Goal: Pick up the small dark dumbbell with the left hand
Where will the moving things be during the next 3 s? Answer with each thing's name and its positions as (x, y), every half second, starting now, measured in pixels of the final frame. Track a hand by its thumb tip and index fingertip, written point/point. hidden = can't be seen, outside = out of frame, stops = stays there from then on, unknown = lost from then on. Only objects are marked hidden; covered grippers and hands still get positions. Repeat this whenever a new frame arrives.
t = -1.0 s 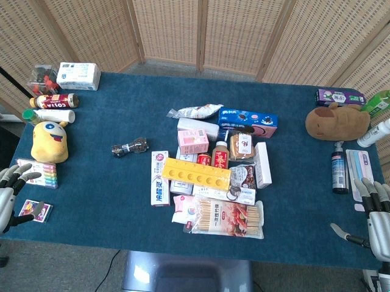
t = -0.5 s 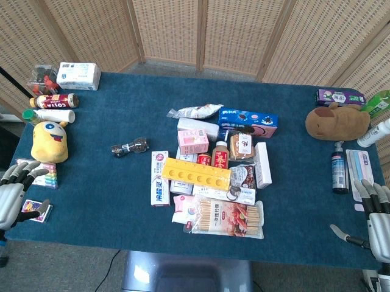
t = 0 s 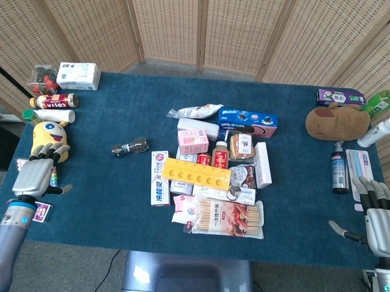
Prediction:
small dark dumbbell: (130, 147) (130, 147) (130, 147) (130, 147) (125, 142) (115, 131) (107, 122)
left robot hand: (71, 187)/(69, 147) (109, 166)/(108, 132) (134, 158)/(133, 128) (145, 154)/(141, 135) (143, 151)/(136, 131) (137, 140)/(127, 118) (129, 131)/(116, 109)
right robot hand: (330, 221)/(353, 178) (348, 226)/(375, 183) (367, 232)/(389, 190) (384, 238)/(389, 196) (382, 235)/(389, 194) (374, 235)/(389, 193) (361, 234)/(389, 191)

